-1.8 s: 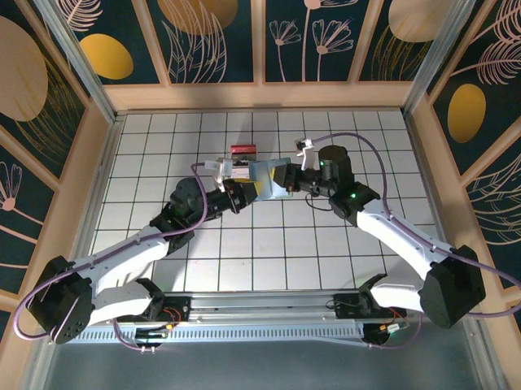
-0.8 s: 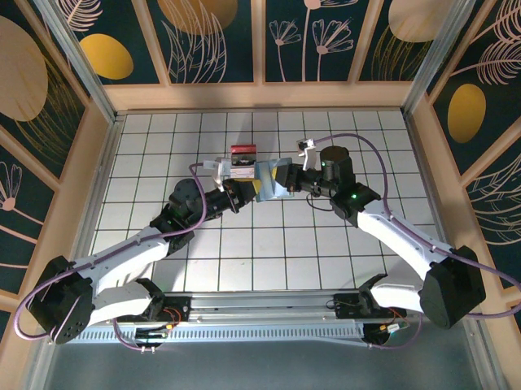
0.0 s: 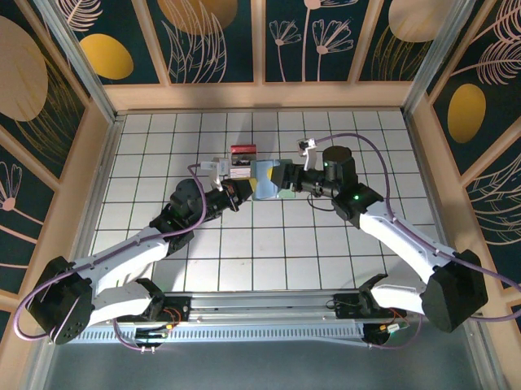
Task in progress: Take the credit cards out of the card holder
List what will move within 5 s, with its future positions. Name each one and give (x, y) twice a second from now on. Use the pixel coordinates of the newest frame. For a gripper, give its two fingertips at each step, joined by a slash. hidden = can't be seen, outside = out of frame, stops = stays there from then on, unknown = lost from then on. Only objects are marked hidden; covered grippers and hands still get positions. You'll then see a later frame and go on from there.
green card holder: (272, 180) (267, 181) (267, 181) (267, 180) (267, 181) (263, 182) (258, 176) (256, 167) (260, 166) (266, 170) (265, 168)
red credit card: hidden hidden hidden (259, 180) (258, 181) (252, 182) (245, 177) (245, 167) (250, 164) (258, 169) (255, 168)
robot's left gripper: (254, 180)/(254, 180) (256, 182)/(256, 182) (256, 182)/(257, 182) (252, 180)/(261, 181) (251, 179)/(257, 180) (251, 180)/(251, 180) (247, 177)/(247, 177) (247, 169)/(248, 169) (250, 163)/(251, 163) (254, 166)/(254, 166) (246, 164)/(247, 164)
robot's right gripper: (268, 172)/(277, 172) (258, 177)/(272, 175) (264, 175)/(270, 175) (268, 174)/(270, 174) (268, 175)/(270, 174) (272, 174)/(286, 172) (266, 177)/(286, 175) (265, 174)/(286, 172) (267, 162)/(285, 162) (261, 158)/(278, 161) (277, 171)/(285, 172)

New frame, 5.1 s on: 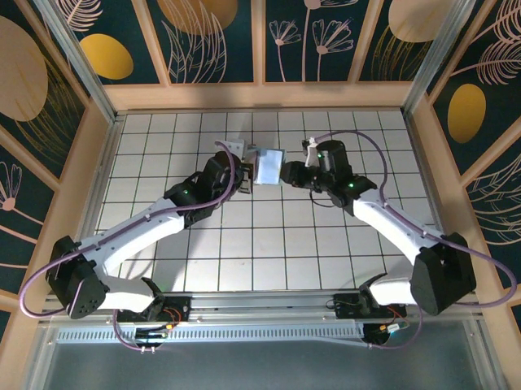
green card holder: (265, 167) (264, 166) (264, 169) (264, 170) (261, 167) (258, 164) (259, 164) (261, 165) (266, 172) (270, 181) (274, 189)
red credit card: (254, 167) (252, 166) (252, 169) (252, 169) (249, 166) (246, 163) (246, 164) (250, 165) (254, 172) (259, 181) (264, 189)
robot's left gripper: (247, 165)/(247, 165) (247, 165)/(248, 165) (245, 167)/(246, 167) (246, 167)/(247, 167) (244, 164)/(244, 164) (240, 162)/(241, 162) (241, 163)/(241, 163) (246, 164)/(246, 164) (248, 165)/(249, 165) (248, 167)/(250, 167) (234, 175)/(250, 174)
robot's right gripper: (280, 171)/(286, 172) (291, 170)/(299, 172) (293, 159)/(312, 162) (263, 162)/(289, 163) (279, 173)/(290, 174) (290, 167)/(297, 168) (283, 181)/(299, 179) (269, 177)/(284, 175) (278, 168)/(280, 168) (280, 171)/(281, 171) (283, 188)/(284, 188)

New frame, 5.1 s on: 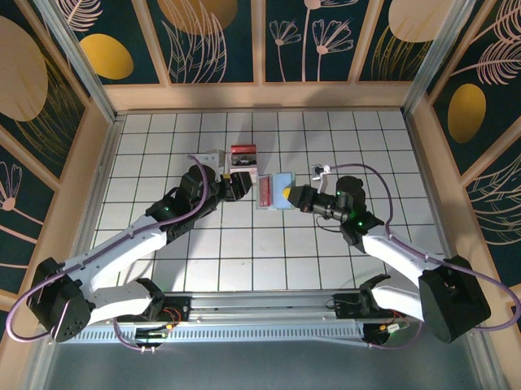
green card holder: (275, 191) (269, 204) (264, 217) (262, 223) stops
red credit card: (265, 191) (261, 205) (257, 219) (256, 224) stops
robot's left gripper: (229, 176)/(247, 175) (232, 186)/(251, 185) (244, 207)/(255, 206) (249, 219)/(256, 219) (248, 221)/(253, 220) (247, 219)/(253, 218) (242, 215)/(246, 214) (243, 219)/(244, 219) stops
robot's right gripper: (284, 192)/(285, 192) (276, 206)/(277, 206) (273, 217)/(274, 217) (275, 221)/(279, 223) (288, 216)/(298, 219) (292, 206)/(300, 208) (268, 217)/(272, 218) (263, 221)/(268, 222) (261, 220)/(266, 222) (261, 223)/(266, 224) (260, 225)/(264, 227)

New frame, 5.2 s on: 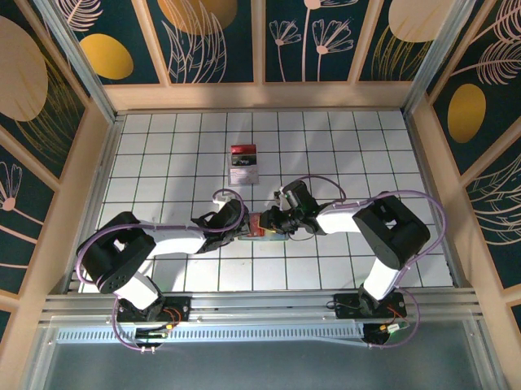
red credit card: (256, 225) (256, 226) (258, 225) (261, 224) (263, 223) (263, 221) (263, 220) (269, 213) (273, 194) (272, 181) (268, 177)
robot's left gripper: (244, 221)/(244, 221) (244, 221)/(244, 221) (243, 222)/(243, 222) (244, 224)/(244, 224) (250, 225)/(250, 225) (254, 224)/(254, 224) (254, 224)/(254, 224) (247, 222)/(252, 221) (230, 198)/(256, 194) (244, 175)/(259, 176) (257, 173)/(262, 175)
robot's right gripper: (259, 225)/(263, 227) (261, 227)/(262, 228) (265, 226)/(265, 226) (271, 226)/(271, 226) (271, 226)/(271, 226) (267, 221)/(269, 222) (266, 220)/(268, 221) (274, 214)/(274, 214) (279, 196)/(279, 196) (277, 180)/(277, 180) (274, 179)/(274, 179)

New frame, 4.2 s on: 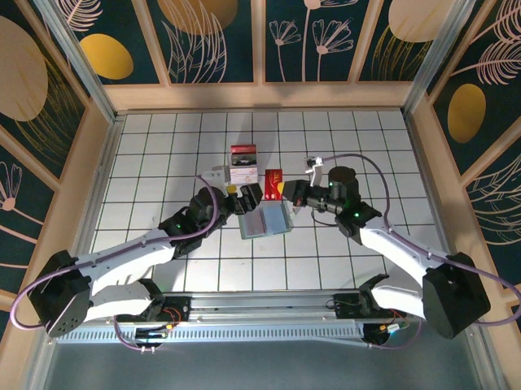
red credit card: (274, 184) (270, 180) (267, 175) (263, 168) (254, 154) (244, 139) (243, 141) (243, 144) (243, 143) (243, 147) (243, 148)
robot's left gripper: (236, 187)/(257, 185) (249, 173)/(260, 175) (262, 175)/(264, 176) (258, 165)/(258, 165) (246, 144)/(246, 145) (241, 135)/(241, 136) (241, 142)/(241, 143) (240, 144)/(240, 145) (241, 142)/(241, 143) (240, 146)/(240, 147) (238, 146)/(238, 146)
robot's right gripper: (279, 186)/(279, 186) (275, 178)/(275, 178) (273, 179)/(273, 179) (273, 181)/(278, 181) (287, 178)/(299, 180) (297, 171)/(320, 176) (307, 166)/(331, 175) (309, 168)/(333, 177) stops

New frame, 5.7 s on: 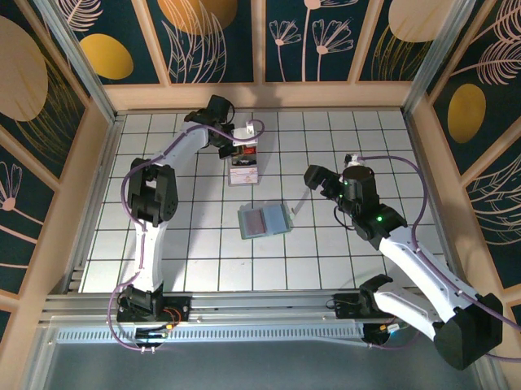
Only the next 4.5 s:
robot's left gripper: (241, 150)/(241, 151) (242, 152)/(242, 152) (241, 144)/(243, 153) (240, 133)/(244, 145) (216, 122)/(237, 144) (191, 152)/(219, 156) (173, 183)/(196, 175) (171, 189)/(193, 178) stops
robot's right gripper: (311, 170)/(335, 180) (311, 170)/(335, 180) (309, 170)/(333, 180) (305, 173)/(329, 182) (290, 187)/(312, 192) (267, 204)/(289, 203) (250, 224)/(270, 219) (247, 228)/(264, 222) (246, 228)/(262, 222) (249, 227)/(259, 224)

